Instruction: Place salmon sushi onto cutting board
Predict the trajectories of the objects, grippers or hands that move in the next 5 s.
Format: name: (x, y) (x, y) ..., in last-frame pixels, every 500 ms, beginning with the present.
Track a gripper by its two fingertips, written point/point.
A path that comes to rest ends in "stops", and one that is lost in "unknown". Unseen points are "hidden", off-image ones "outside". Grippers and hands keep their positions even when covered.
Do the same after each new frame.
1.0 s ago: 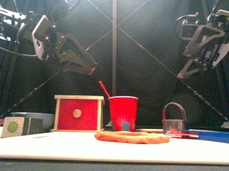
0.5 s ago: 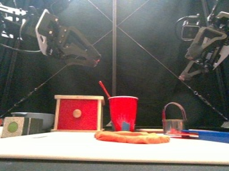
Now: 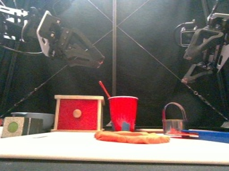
salmon sushi: (0, 127) (0, 127) (0, 127) (0, 127) (0, 127) (0, 127) (2, 124) (23, 118) (67, 115) (79, 121) (82, 127)
left gripper: (103, 62)/(98, 67) (101, 66)/(96, 72) (94, 69)/(85, 77) (42, 85)/(24, 91) (2, 98)/(0, 102) (0, 119)/(0, 121) (0, 123)/(0, 122) (23, 120)/(16, 117) (79, 117)/(53, 115) (96, 105)/(73, 109) (102, 94)/(84, 104)
right gripper: (186, 58)/(182, 81) (184, 69)/(191, 94) (175, 53)/(176, 78) (177, 54)/(178, 78) (178, 56)/(180, 79) (180, 58)/(182, 82) (182, 60)/(184, 84) (184, 61)/(187, 85) (187, 59)/(191, 86) (185, 54)/(189, 82) (182, 50)/(186, 77)

